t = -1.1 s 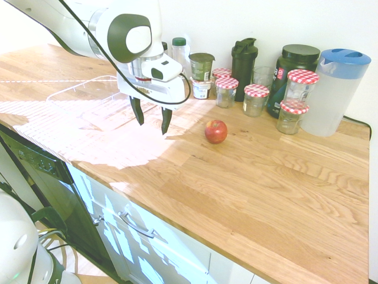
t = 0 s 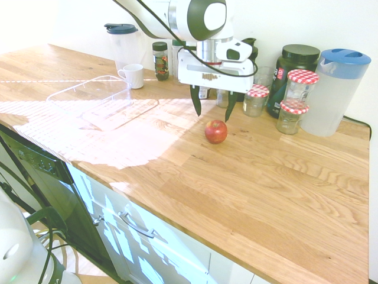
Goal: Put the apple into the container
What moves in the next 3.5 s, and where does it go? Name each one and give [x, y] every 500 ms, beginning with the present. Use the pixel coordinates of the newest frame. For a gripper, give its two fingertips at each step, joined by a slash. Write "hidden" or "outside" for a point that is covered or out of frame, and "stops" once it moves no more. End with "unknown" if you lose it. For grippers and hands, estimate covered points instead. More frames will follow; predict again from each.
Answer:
red apple: [216, 132] [215, 132] [200, 123] [163, 101] [126, 80] [104, 74] [101, 85] [97, 96]
gripper: [227, 119]/[201, 113] [229, 133]/[204, 128] [225, 137]/[200, 130] [214, 134]/[196, 128] [159, 82]/[141, 79] [106, 73]/[89, 70] [107, 92]/[92, 88] [105, 100]/[90, 96]

